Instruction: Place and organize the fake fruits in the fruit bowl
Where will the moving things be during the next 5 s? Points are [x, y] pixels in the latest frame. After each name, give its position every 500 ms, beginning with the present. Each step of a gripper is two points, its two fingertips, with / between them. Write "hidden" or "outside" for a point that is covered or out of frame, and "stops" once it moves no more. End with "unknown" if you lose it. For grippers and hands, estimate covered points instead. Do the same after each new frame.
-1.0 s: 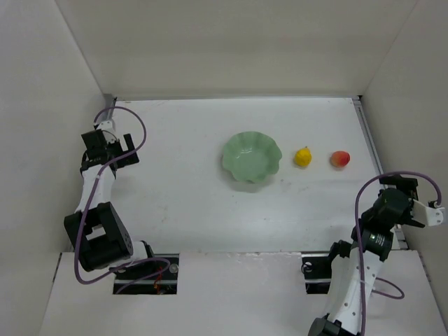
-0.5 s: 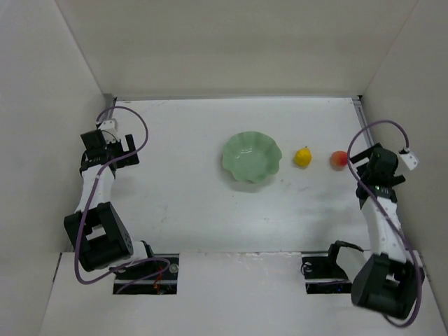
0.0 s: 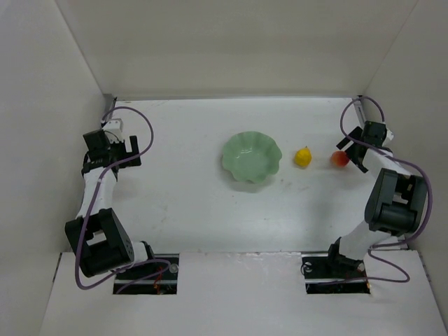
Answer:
red-orange fake peach: [340, 159] [339, 160] [336, 160] [324, 143] [272, 149] [251, 157] [251, 162] [258, 162] stops
yellow fake pear: [302, 158] [302, 158] [302, 158] [302, 158] [302, 158] [302, 158] [302, 158] [299, 159] [279, 140] [242, 158] [242, 164]
robot's right gripper: [341, 148]/[358, 164] [333, 152]/[349, 167] [331, 155]/[343, 164] [317, 138]/[330, 146] [250, 140]/[264, 141] [267, 126]/[289, 129] [291, 147]/[312, 152] [294, 157]/[308, 161] [267, 133]/[281, 135] [230, 150]/[251, 148] [291, 111]/[312, 119]

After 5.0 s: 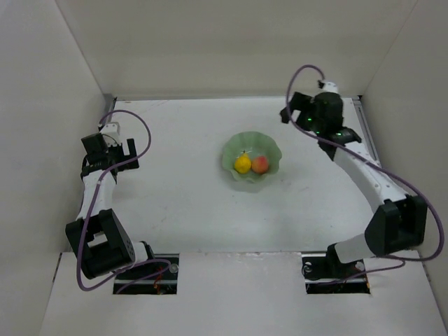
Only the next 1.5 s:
robot's right gripper: [281, 112]/[303, 118] [359, 144]/[372, 164] [355, 141]/[368, 160] [355, 141]/[367, 160]

